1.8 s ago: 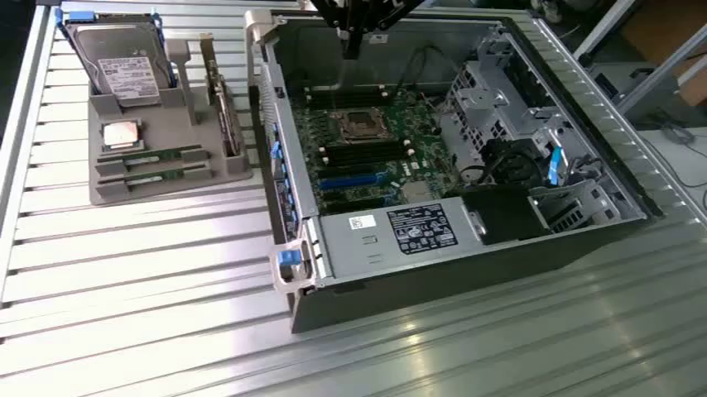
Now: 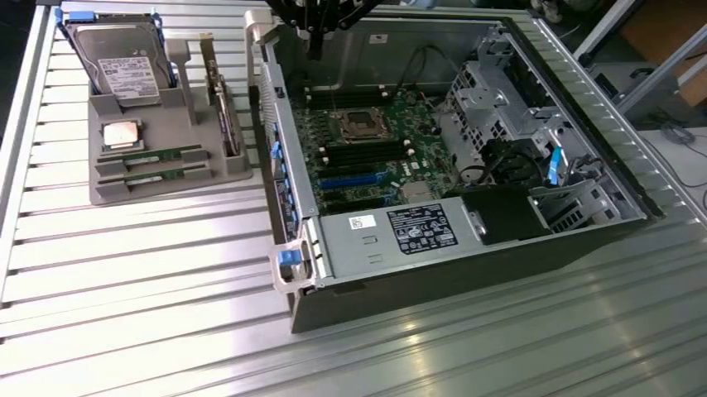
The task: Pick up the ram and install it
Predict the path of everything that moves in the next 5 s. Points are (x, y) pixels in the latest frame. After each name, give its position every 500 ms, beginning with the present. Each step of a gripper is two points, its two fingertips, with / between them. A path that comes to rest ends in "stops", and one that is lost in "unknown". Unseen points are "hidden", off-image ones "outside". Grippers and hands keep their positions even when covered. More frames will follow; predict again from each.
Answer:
black robot gripper: (310, 58)/(318, 58) (299, 59)/(306, 59) (287, 59)/(295, 59) (275, 60)/(283, 60) (261, 60)/(270, 60) (248, 60)/(257, 60) (234, 61)/(242, 61) (219, 61)/(226, 61) (205, 61)/(213, 61) (192, 61)/(201, 61) (177, 62)/(186, 62)

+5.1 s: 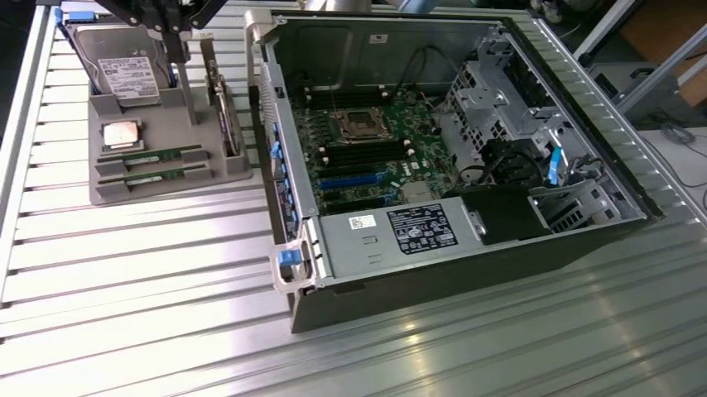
black robot gripper: (172, 62)/(181, 62) (156, 63)/(165, 62) (138, 63)/(147, 62) (126, 63)/(135, 63) stops

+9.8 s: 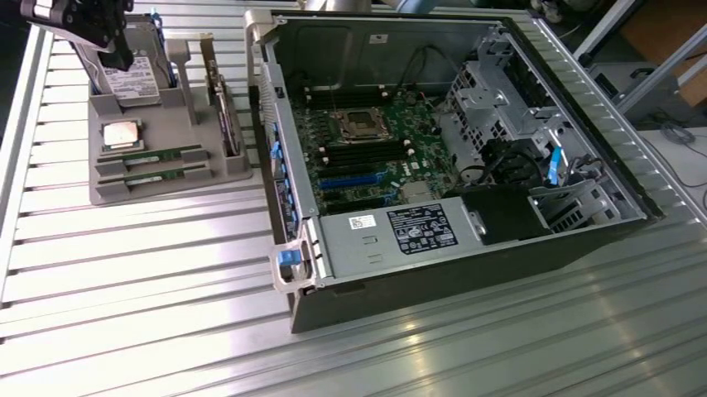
black robot gripper: (117, 68)/(125, 62) (116, 69)/(123, 62) (116, 71)/(122, 61) (116, 73)/(122, 60) (115, 76)/(122, 59) (115, 78)/(122, 58) (116, 81)/(122, 60) (118, 85)/(123, 64) (119, 89)/(125, 68) (121, 92)/(126, 71) (123, 95)/(128, 74)

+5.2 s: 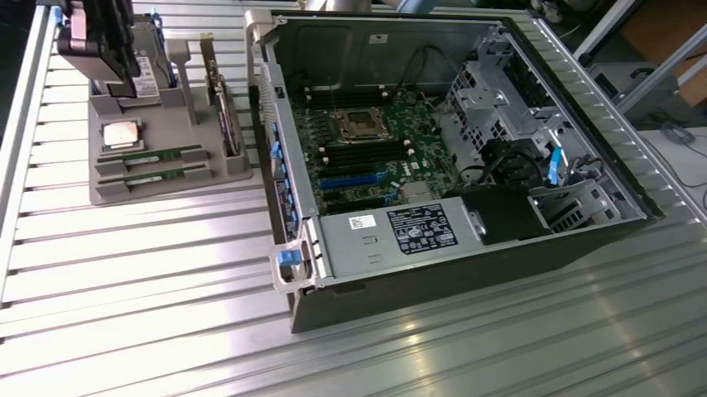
black robot gripper: (124, 96)/(128, 75) (125, 97)/(129, 76) (126, 99)/(129, 78) (126, 103)/(130, 82) (127, 107)/(130, 86) (127, 111)/(130, 90) (127, 115)/(130, 94) (127, 119)/(130, 98) (128, 123)/(131, 102) (129, 126)/(131, 105) (130, 131)/(132, 110)

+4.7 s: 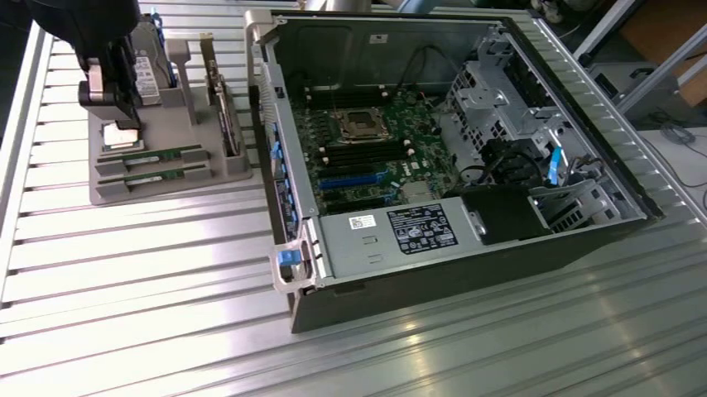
black robot gripper: (129, 128)/(131, 107) (131, 133)/(133, 112) (132, 137)/(134, 116) (134, 141)/(136, 120) (136, 145)/(137, 124) (138, 149)/(139, 128) (140, 152)/(141, 131) (141, 153)/(143, 133) stops

